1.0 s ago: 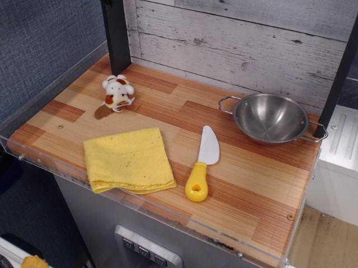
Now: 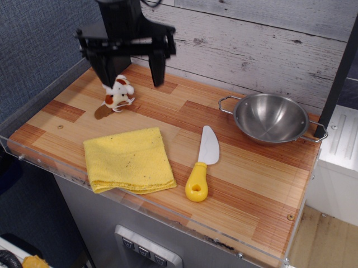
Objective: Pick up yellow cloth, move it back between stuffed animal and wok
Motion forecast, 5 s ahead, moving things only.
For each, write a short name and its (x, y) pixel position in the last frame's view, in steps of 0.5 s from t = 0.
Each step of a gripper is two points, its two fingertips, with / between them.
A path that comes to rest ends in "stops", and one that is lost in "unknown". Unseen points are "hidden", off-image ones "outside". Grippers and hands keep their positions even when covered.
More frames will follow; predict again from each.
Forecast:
yellow cloth: (128, 160) (128, 160) (128, 160) (128, 160) (129, 159) (144, 137) (159, 114) (173, 108) (186, 101) stops
white and brown stuffed animal: (117, 93) hidden hidden hidden (117, 93) (117, 91) (119, 83) (124, 79) (130, 75) stops
black robot gripper: (110, 87)/(158, 87) (103, 124)/(149, 126) (101, 148)/(145, 152) (99, 160)/(140, 166) (100, 166)/(139, 174) (117, 142)/(155, 147) (134, 119)/(169, 122) (148, 112)/(184, 115) (163, 106)/(199, 108) (165, 86)/(204, 82) (172, 52)/(213, 45)

